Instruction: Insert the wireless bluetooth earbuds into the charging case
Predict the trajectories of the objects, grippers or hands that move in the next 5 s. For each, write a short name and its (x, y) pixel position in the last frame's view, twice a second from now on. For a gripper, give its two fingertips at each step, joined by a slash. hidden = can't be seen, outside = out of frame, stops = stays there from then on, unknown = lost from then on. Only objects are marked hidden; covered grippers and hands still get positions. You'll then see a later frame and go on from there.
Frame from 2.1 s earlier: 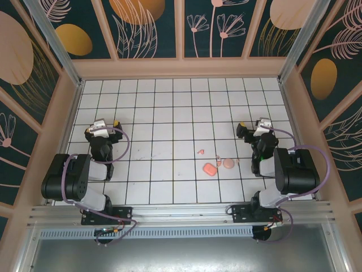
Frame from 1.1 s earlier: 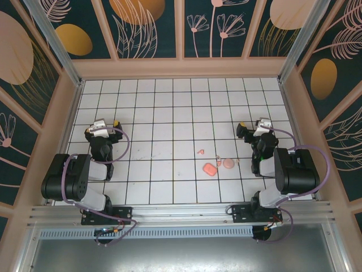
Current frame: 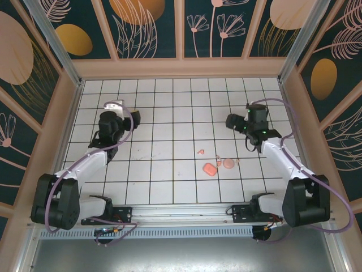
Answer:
coral pink charging case: (210, 169) (210, 169) (210, 169) (209, 169) (208, 169) (206, 168) (205, 166) hidden (170, 135) (165, 137) (163, 138)
robot's left gripper: (120, 112)/(135, 111) (137, 130)/(151, 131) (137, 133)/(152, 134) (137, 135)/(151, 136) (137, 134)/(152, 135) (137, 134)/(152, 135) (139, 135)/(152, 136) (151, 133)/(160, 140) (156, 134)/(164, 142) (157, 133)/(164, 142) (159, 135)/(165, 142)
robot's right gripper: (231, 119)/(247, 124) (211, 161)/(226, 166) (205, 167)/(219, 173) (203, 169)/(217, 174) (201, 165)/(215, 169) (201, 166)/(213, 169) (201, 163)/(211, 166) (184, 135)/(192, 138) (170, 133)/(176, 135) (165, 137)/(170, 138) (163, 136)/(168, 137)

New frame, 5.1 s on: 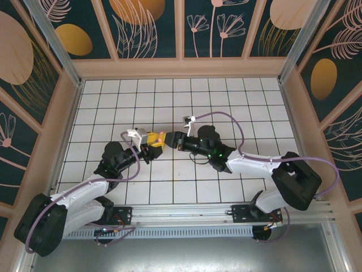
coral pink charging case: (162, 138) (163, 139) (163, 140) (168, 145) (169, 147) (171, 146) (177, 145) (179, 147) (176, 148) stops
robot's left gripper: (159, 136)/(165, 142) (161, 137)/(164, 140) (163, 139)/(165, 141) (168, 145)/(168, 148) (168, 147)/(168, 150) (168, 147)/(169, 152) (168, 139)/(171, 150) (171, 143)/(173, 155) (172, 147)/(173, 155) stops
robot's right gripper: (163, 136)/(168, 137) (161, 136)/(166, 137) (167, 135)/(175, 133) (182, 142)/(189, 129) (176, 151)/(176, 138) (174, 152)/(173, 147) (181, 148)/(181, 144) (183, 150)/(183, 146) (179, 151)/(179, 147) (178, 152)/(178, 148) (178, 151)/(178, 143)

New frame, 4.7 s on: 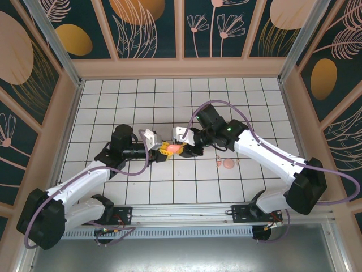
coral pink charging case: (174, 148) (174, 147) (175, 146) (174, 145) (173, 143) (172, 142) stops
robot's right gripper: (178, 153)/(177, 146) (178, 150)/(179, 141) (180, 141)/(181, 132) (184, 138)/(186, 129) (197, 136)/(203, 133) (201, 150)/(208, 150) (198, 154)/(205, 155) (197, 152)/(203, 152) (196, 145)/(204, 145) (196, 147)/(204, 147) (196, 149)/(203, 149)

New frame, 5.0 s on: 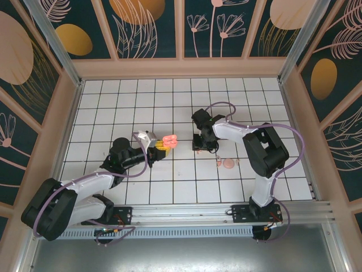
coral pink earbud: (199, 151) (199, 151) hidden hidden hidden hidden hidden (173, 138) (173, 137) (174, 139) (175, 140)
robot's right gripper: (196, 149)/(203, 149) (197, 149)/(203, 149) (195, 148)/(199, 148) (191, 134)/(195, 134) (183, 135)/(187, 134) (177, 137)/(181, 134) (175, 138)/(179, 135) (174, 138)/(177, 135) (174, 138)/(177, 135) (174, 140)/(178, 138) (175, 141)/(178, 138)

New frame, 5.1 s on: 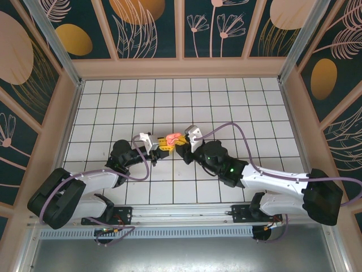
coral pink charging case: (173, 139) (173, 138) (164, 140) (161, 140) (161, 140) (161, 141) (161, 141) (161, 141) (161, 141) (161, 141) (164, 141)
coral pink earbud: (175, 140) (179, 141) (190, 147) hidden hidden hidden (199, 168) (199, 168) (199, 168) (200, 168) hidden
robot's left gripper: (172, 143)/(173, 145) (171, 142)/(172, 144) (162, 145)/(164, 147) (160, 145)/(162, 147) (160, 145)/(162, 147) (160, 145)/(162, 147) (160, 146)/(161, 148) (159, 145)/(161, 147) (159, 146)/(161, 147) (159, 146)/(161, 148) (163, 145)/(164, 147)
robot's right gripper: (176, 141)/(179, 139) (180, 142)/(182, 139) (192, 152)/(194, 150) (195, 162)/(197, 160) (198, 168)/(200, 165) (196, 164)/(200, 160) (196, 157)/(204, 157) (197, 166)/(205, 167) (197, 167)/(203, 167) (198, 166)/(202, 166) (183, 144)/(188, 143)

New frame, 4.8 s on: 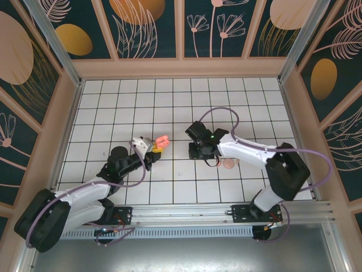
coral pink charging case: (162, 142) (166, 139) (166, 139) (167, 139) (167, 138) stops
robot's left gripper: (161, 146)/(162, 148) (164, 143)/(166, 146) (166, 145)/(168, 147) (166, 143)/(168, 146) (166, 142)/(168, 144) stops
robot's right gripper: (193, 155)/(198, 155) (180, 141)/(184, 139) (172, 137)/(176, 134) (171, 140)/(174, 138) (170, 140)/(173, 137) (168, 139)/(171, 136) (170, 139)/(173, 136) (169, 142)/(172, 139) (170, 141)/(173, 138) stops

